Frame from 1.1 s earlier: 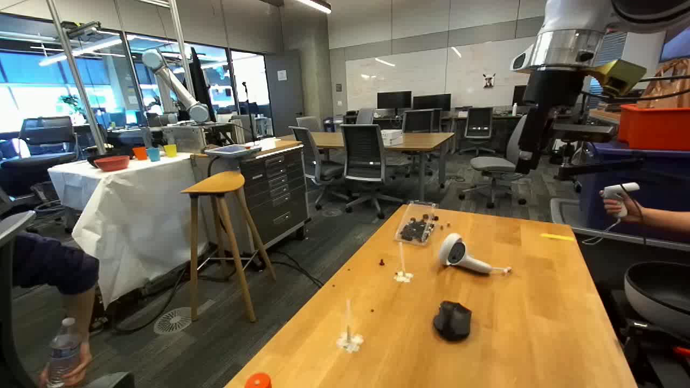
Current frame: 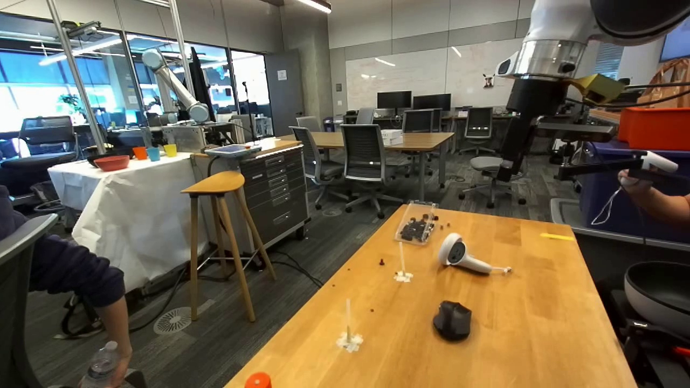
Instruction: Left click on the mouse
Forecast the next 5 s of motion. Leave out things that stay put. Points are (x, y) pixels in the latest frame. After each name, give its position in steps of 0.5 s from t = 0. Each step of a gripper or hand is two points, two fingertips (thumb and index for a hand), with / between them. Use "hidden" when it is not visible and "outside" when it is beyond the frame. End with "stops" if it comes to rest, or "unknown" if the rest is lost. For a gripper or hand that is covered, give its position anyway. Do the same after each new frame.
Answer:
white handheld VR controller: (649, 168) (618, 183) (622, 196) (621, 211) (618, 220) (620, 226) (621, 231) (623, 229) (626, 215) (629, 189) (631, 165)
clear plastic water bottle: (99, 370) (82, 374) hidden hidden hidden hidden hidden hidden hidden hidden hidden
human hand on the right: (636, 167)/(620, 174) (616, 176)/(604, 183) (614, 188)/(602, 187) (611, 203)/(600, 202) (607, 214)/(597, 211) (608, 221)/(597, 217) (609, 225)/(599, 222) (611, 224)/(601, 220) (616, 208)/(605, 205) (621, 182)/(610, 180) (625, 160)/(613, 158)
human hand on the left: (111, 380)/(95, 385) (86, 385)/(63, 385) outside outside outside outside outside outside outside outside outside
gripper: (511, 174)/(503, 181) (473, 188)/(462, 197) (453, 223)/(446, 229) (446, 255)/(446, 255) (449, 278)/(448, 278) (448, 288)/(448, 289) (449, 296)/(449, 296) (450, 300)/(450, 300) (450, 299)/(449, 299) (439, 280)/(438, 281) (438, 241)/(438, 242)

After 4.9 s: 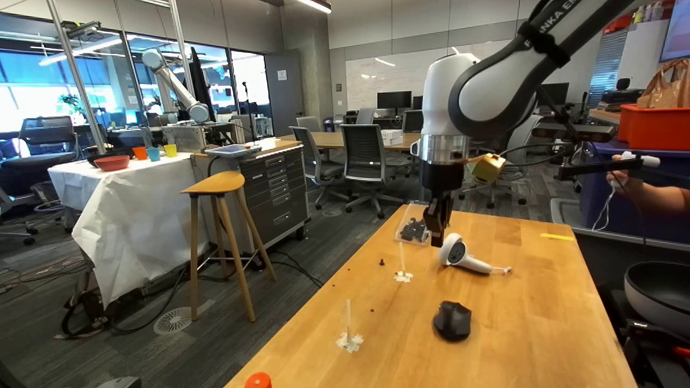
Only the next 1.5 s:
gripper: (438, 247)/(437, 247) (446, 214)/(446, 215) (473, 202)/(472, 203) (486, 193)/(479, 197)

